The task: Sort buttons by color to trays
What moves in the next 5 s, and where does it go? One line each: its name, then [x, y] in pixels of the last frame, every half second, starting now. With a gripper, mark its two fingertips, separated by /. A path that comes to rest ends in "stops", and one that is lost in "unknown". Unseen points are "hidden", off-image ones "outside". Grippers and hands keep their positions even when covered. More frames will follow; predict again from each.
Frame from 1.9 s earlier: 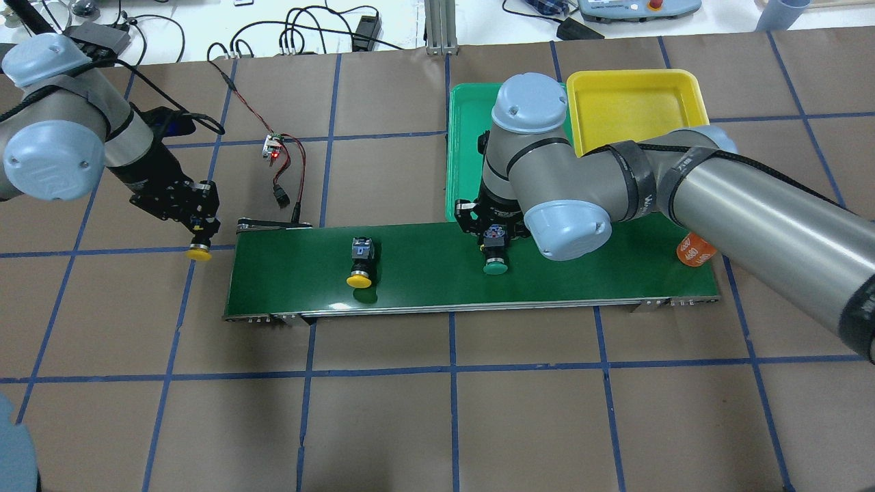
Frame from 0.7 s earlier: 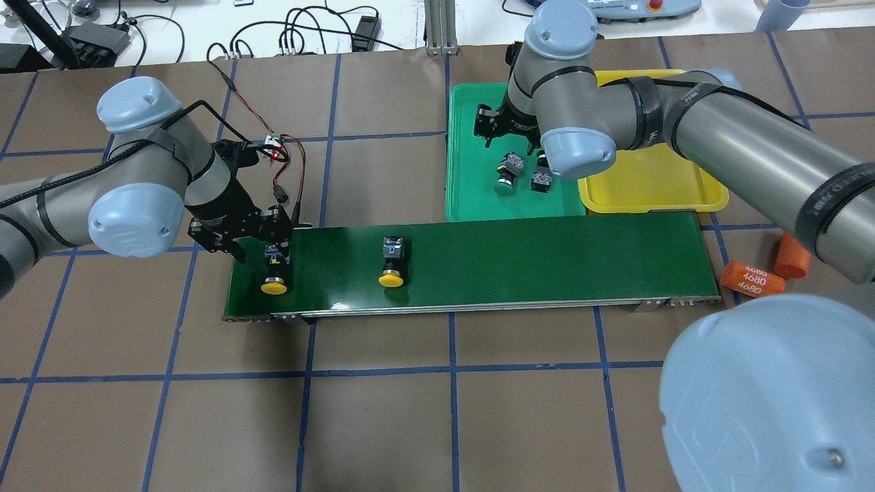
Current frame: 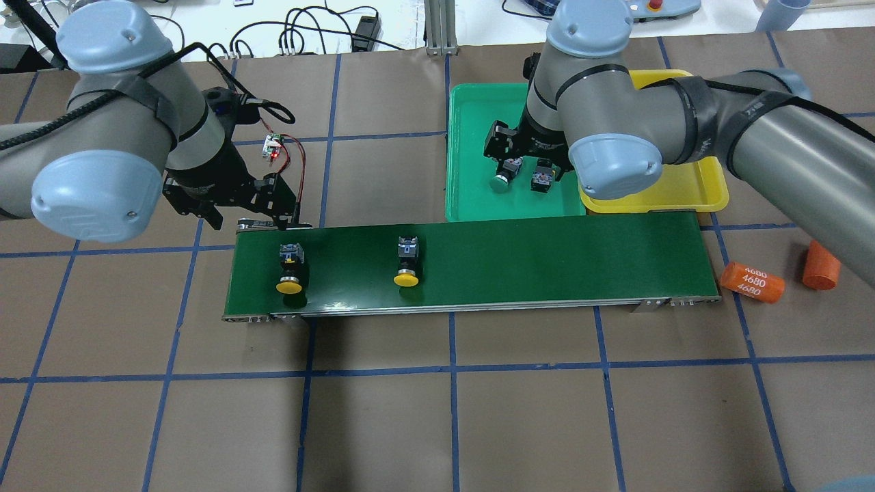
yellow push button: [291, 269] [301, 268] [312, 268] [323, 268] [333, 267] [342, 267] [351, 266] [360, 265] [369, 265] [381, 265] [392, 264]
yellow push button: [407, 261] [418, 261] [428, 260] [439, 260] [449, 259] [460, 259] [469, 258] [479, 258] [487, 258] [514, 227] [585, 183]
plain orange cylinder: [822, 264] [832, 268] [838, 271] [839, 271] hidden hidden hidden hidden hidden [837, 271] [840, 270]
robot's left gripper: [225, 228]/[284, 228] [216, 213]/[281, 217] [216, 208]/[282, 212] [208, 216]/[276, 220] [204, 209]/[272, 212] [204, 204]/[271, 207] stops
robot's right gripper: [502, 163]/[555, 172] [523, 215]/[580, 225] [533, 226]/[594, 235] [530, 223]/[590, 233] [524, 226]/[583, 236] [505, 226]/[560, 235] [474, 230]/[527, 239] [459, 236]/[510, 245] [477, 248]/[500, 252] [490, 221]/[509, 224] [580, 165]/[599, 164]

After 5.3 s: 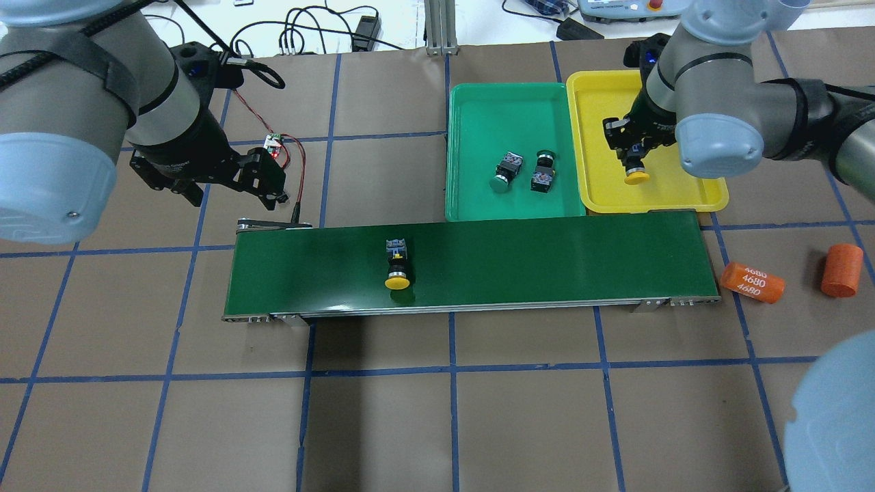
yellow push button: [396, 264] [405, 264] [412, 264] [424, 263] [435, 262] [443, 262] [453, 261] [467, 261] [478, 261] [484, 260] [500, 235]
yellow push button: [634, 161] [653, 154] [646, 165] [644, 167] [644, 167] hidden hidden hidden [644, 167] [644, 167] hidden
robot's right gripper: [621, 152]/[639, 151] [644, 145]/[662, 144] [645, 144]/[691, 143] [661, 152]/[721, 152] [652, 176]/[722, 178] [581, 211]/[646, 213] [521, 221]/[580, 223] [469, 236]/[524, 236] [456, 249]/[508, 250] [470, 254]/[500, 256] [498, 218]/[517, 220]

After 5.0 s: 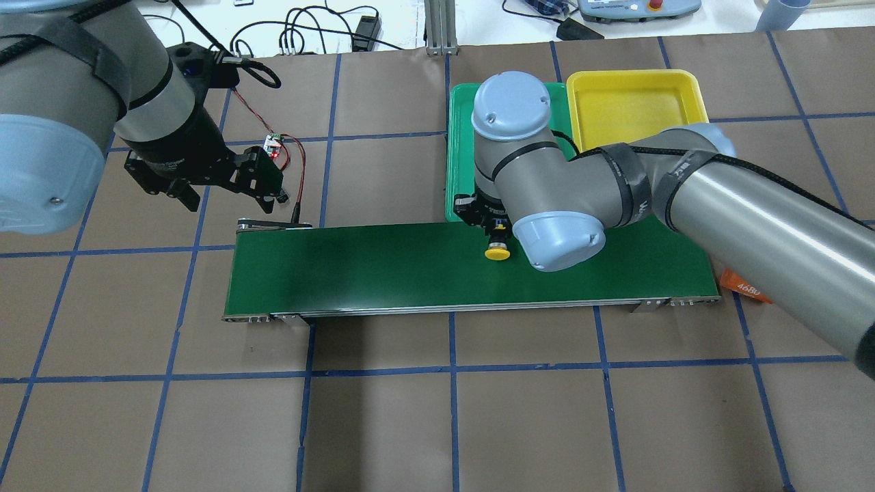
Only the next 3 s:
yellow push button: [498, 236] [586, 158] [604, 144] [600, 154] stops
robot's right gripper: [497, 220]/[516, 221] [576, 151]/[595, 152] [596, 135]/[614, 134] [592, 137]/[633, 135] [610, 139]/[671, 136] [634, 189]/[711, 186] [644, 247]/[728, 245]

